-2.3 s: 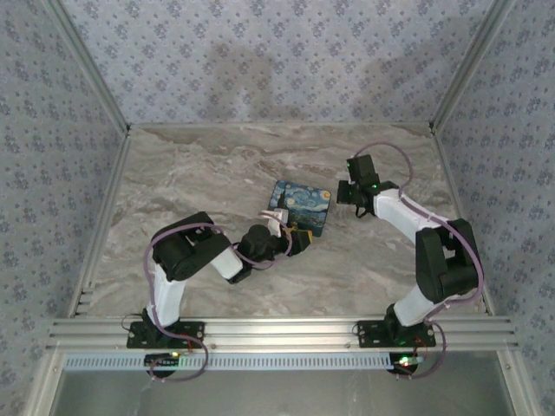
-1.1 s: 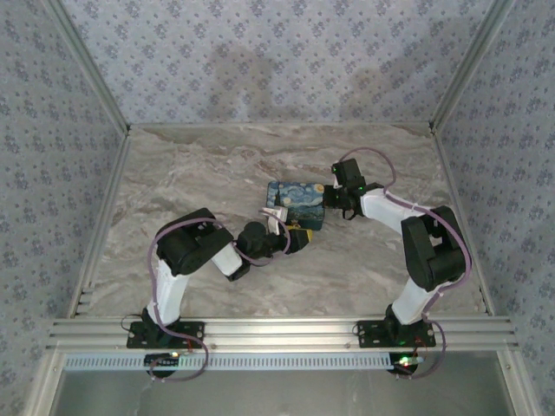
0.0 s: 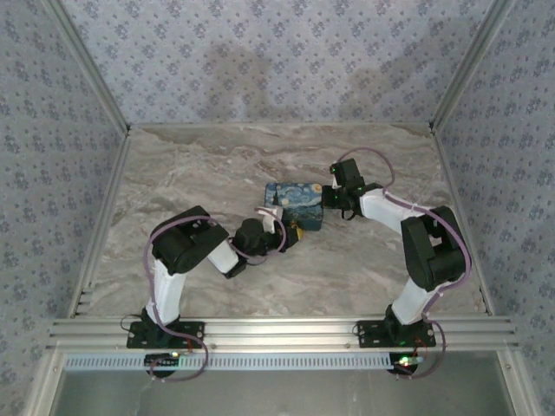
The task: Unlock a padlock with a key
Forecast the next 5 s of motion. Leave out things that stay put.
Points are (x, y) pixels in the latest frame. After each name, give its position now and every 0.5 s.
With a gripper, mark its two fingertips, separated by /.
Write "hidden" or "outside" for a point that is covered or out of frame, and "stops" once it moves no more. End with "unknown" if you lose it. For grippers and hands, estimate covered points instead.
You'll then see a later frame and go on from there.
Starry Night tin box: (294, 206) (294, 206) (295, 205) (297, 200) (299, 197) stops
small silver key: hidden hidden hidden (328, 215) (317, 226) (310, 225) (309, 221) (308, 217) stops
small padlock: hidden hidden hidden (302, 221) (305, 215) (307, 212) stops
robot's left gripper: (299, 231)/(300, 231) (297, 232)/(298, 232) (297, 228)/(299, 228) (301, 220)/(302, 220) (304, 214)/(305, 213) (306, 212)/(307, 210) stops
robot's right gripper: (326, 194)/(326, 194) (340, 192)/(340, 192) (344, 204)/(344, 204) (329, 218)/(330, 218) (321, 226)/(321, 226) (313, 224)/(313, 224) (312, 218)/(312, 218) (310, 218)/(310, 218) (308, 223)/(308, 224) (308, 221)/(308, 221) (310, 218)/(310, 219)

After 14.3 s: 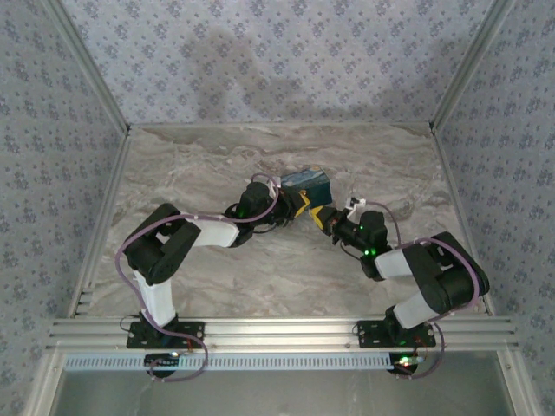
robot's left gripper: (308, 202)/(309, 201) (310, 202)/(310, 201) (310, 203)/(311, 202) (310, 203)/(311, 202) (310, 202)/(310, 201) (309, 207)/(309, 206) (308, 207)/(308, 206) (309, 208)/(309, 207) (309, 208)/(310, 207) (309, 208)/(310, 207) (304, 213)/(305, 212)
robot's right gripper: (312, 209)/(312, 209) (316, 208)/(316, 209) (316, 207)/(316, 208) (316, 208)/(316, 208) (313, 204)/(313, 205) (320, 208)/(321, 213) (324, 223)/(326, 227) (314, 213)/(317, 218) (312, 213)/(313, 214) (310, 210)/(312, 214) (322, 223)/(328, 227)

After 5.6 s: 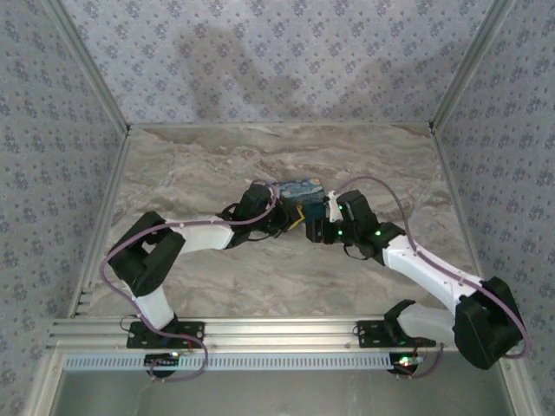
robot's left gripper: (302, 218)/(303, 216) (302, 217)/(303, 215) (301, 216)/(302, 215) (299, 216)/(300, 215) (295, 227)/(296, 226) (293, 230)/(294, 229) (291, 230)/(292, 229) (290, 230)/(291, 229) (286, 231)/(291, 226) (257, 215)/(264, 209) (254, 201)/(263, 195)
robot's right gripper: (305, 226)/(317, 225) (298, 223)/(310, 220) (295, 221)/(303, 218) (298, 220)/(298, 220) (296, 233)/(303, 230) (293, 237)/(303, 233) (287, 236)/(296, 232) (287, 236)/(289, 235) (290, 234)/(291, 234) (292, 238)/(293, 238) (289, 241)/(289, 241)

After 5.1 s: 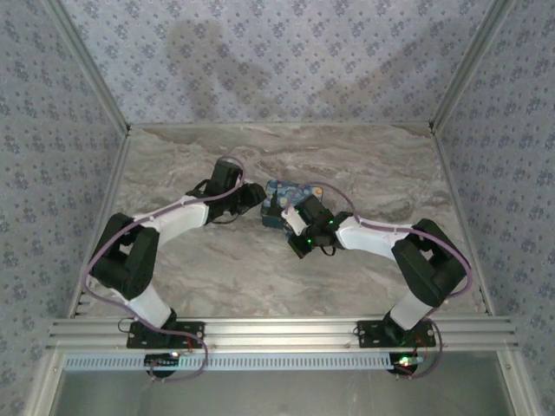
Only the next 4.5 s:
robot's left gripper: (255, 201)/(264, 195) (260, 203)/(267, 198) (264, 202)/(269, 199) (264, 202)/(269, 198) (263, 204)/(269, 200) (248, 209)/(256, 204) (227, 213)/(239, 206) (203, 226)/(217, 215) stops
robot's right gripper: (290, 241)/(290, 241) (289, 241)/(290, 240) (284, 240)/(285, 239) (282, 239)/(283, 239) (283, 236)/(284, 236) (286, 234)/(286, 233) (298, 225)/(299, 225) (346, 209)/(347, 209) (361, 224)/(362, 224) (357, 223)/(362, 224)

